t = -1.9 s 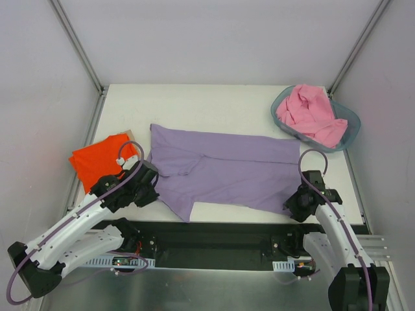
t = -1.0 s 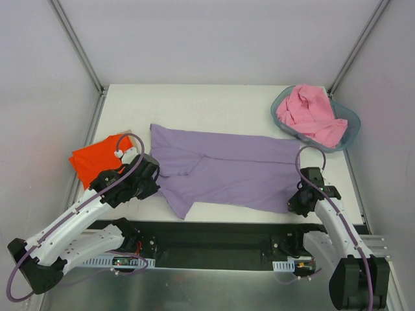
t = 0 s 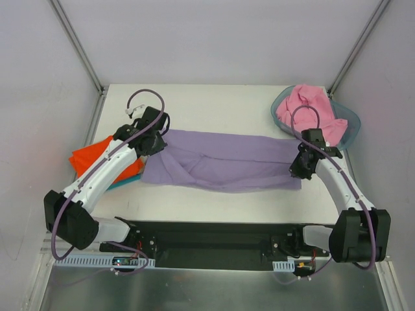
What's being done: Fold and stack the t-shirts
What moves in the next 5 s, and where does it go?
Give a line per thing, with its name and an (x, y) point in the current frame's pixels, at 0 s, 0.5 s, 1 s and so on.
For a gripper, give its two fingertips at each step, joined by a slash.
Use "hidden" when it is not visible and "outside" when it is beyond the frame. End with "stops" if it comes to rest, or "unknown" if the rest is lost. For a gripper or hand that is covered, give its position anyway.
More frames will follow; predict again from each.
purple t-shirt: (222, 161) (223, 157) (223, 155) (224, 154) (224, 154) (224, 154) (224, 154) (224, 154) (224, 154) (225, 154) (230, 152)
robot's left gripper: (157, 148)/(158, 147) (156, 137)/(156, 137) (156, 128)/(157, 128) (153, 132)/(164, 128) (153, 145)/(173, 136) (173, 155)/(191, 145) (180, 155)/(198, 145) (190, 129)/(207, 119) (186, 148)/(206, 141) (173, 161)/(191, 151) (185, 137)/(202, 129)
robot's right gripper: (294, 175)/(294, 175) (300, 166)/(300, 166) (298, 161)/(298, 161) (296, 149)/(300, 151) (272, 151)/(294, 158) (260, 158)/(279, 165) (261, 157)/(280, 164) (262, 156)/(281, 164) (262, 157)/(281, 165) (264, 163)/(282, 171) (262, 175)/(280, 184)

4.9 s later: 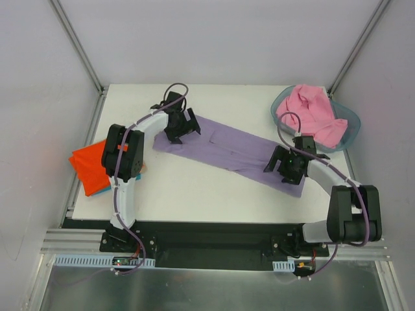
purple t-shirt: (229, 151) (235, 161) (234, 160) (232, 156) (231, 155) (231, 155) (231, 155) (232, 155) (232, 156) (231, 156) (231, 153)
robot's left gripper: (182, 142)/(199, 133) (203, 117)/(217, 106) (216, 109)/(228, 97) (219, 105)/(230, 93) (209, 106)/(227, 99) (188, 207)/(206, 203) (200, 216)/(213, 214) (211, 218)/(212, 218) (210, 220)/(210, 220) (209, 222)/(210, 222) (212, 208)/(213, 208)
robot's right gripper: (264, 171)/(282, 180) (223, 215)/(241, 212) (203, 216)/(216, 205) (228, 184)/(246, 181) (246, 188)/(266, 191) (256, 200)/(276, 204) (255, 205)/(276, 210) (255, 215)/(275, 219) (256, 216)/(264, 218) (255, 222)/(255, 222) (254, 204)/(254, 204)

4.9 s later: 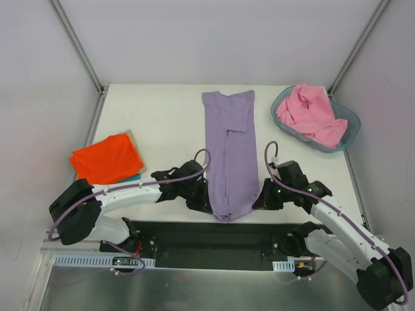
purple t-shirt: (231, 154) (231, 140) (231, 135) (232, 133) stops
robot's left gripper: (212, 211)/(212, 211) (213, 165)/(213, 165) (213, 143)/(214, 143) (212, 136)/(213, 135) (211, 136)/(212, 136) (200, 139)/(216, 132) (180, 167)/(198, 159) (173, 178)/(191, 170) (188, 171)/(204, 163) (206, 167)/(214, 163) (209, 166)/(211, 165)
robot's right gripper: (254, 207)/(254, 207) (258, 164)/(258, 164) (258, 142)/(258, 142) (259, 133)/(259, 133) (255, 131)/(256, 131) (244, 132)/(261, 135) (220, 141)/(237, 143) (214, 115)/(231, 119) (247, 140)/(267, 145) (261, 158)/(282, 164) (261, 164)/(282, 170)

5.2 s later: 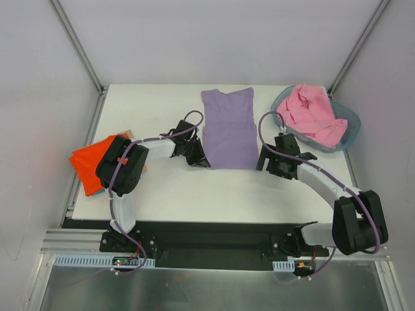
purple t-shirt: (230, 131) (230, 131) (229, 131) (223, 147) (215, 169) (215, 167) (215, 160) (215, 157) (215, 154) stops
robot's left gripper: (209, 166)/(210, 165) (209, 166)/(209, 166) (209, 166)/(209, 166) (202, 178)/(203, 178) (190, 214)/(191, 214) (189, 190)/(189, 190) (186, 164)/(186, 163) (184, 146)/(184, 146) (185, 138)/(186, 138) (175, 139)/(193, 130) (189, 136)/(207, 128)
robot's right gripper: (257, 168)/(277, 174) (254, 167)/(264, 170) (256, 167)/(258, 167) (253, 181)/(253, 181) (248, 209)/(248, 209) (253, 179)/(253, 179) (250, 148)/(250, 148) (248, 134)/(248, 134) (244, 127)/(244, 127) (232, 118)/(248, 124) (222, 133)/(236, 138)

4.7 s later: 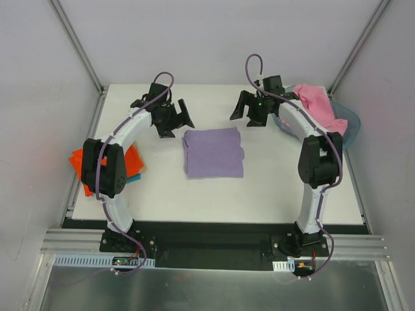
purple t-shirt: (213, 154) (213, 154) (212, 156) (210, 166) (209, 173) (209, 173) (214, 173) (192, 171) (164, 165) (135, 151) (121, 144)
robot's left gripper: (176, 136)/(195, 126) (193, 137)/(210, 128) (190, 145)/(207, 136) (180, 165)/(198, 156) (172, 164)/(191, 156) (170, 183)/(189, 173) (191, 175)/(196, 173) (183, 168)/(184, 168) (142, 160)/(143, 160) (120, 143)/(121, 143) (113, 133)/(114, 133)
robot's right gripper: (231, 119)/(247, 125) (220, 140)/(235, 145) (219, 148)/(234, 154) (216, 169)/(232, 173) (236, 153)/(256, 155) (264, 164)/(287, 170) (270, 164)/(293, 170) (277, 165)/(301, 171) (278, 168)/(302, 174) (276, 170)/(299, 174) (276, 171)/(299, 175)

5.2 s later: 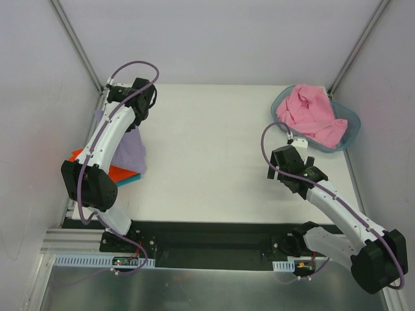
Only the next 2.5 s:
purple t-shirt: (117, 143) (113, 149) (110, 154) (107, 158) stops
robot's left gripper: (106, 132)/(108, 132) (94, 147)/(95, 147) (88, 153)/(91, 153) (73, 157)/(96, 150) (99, 144)/(123, 130) (147, 163)/(170, 158)
robot's right gripper: (275, 171)/(299, 175) (275, 173)/(298, 177) (274, 174)/(297, 178) (274, 174)/(296, 178) (271, 174)/(293, 177) (267, 167)/(289, 171)

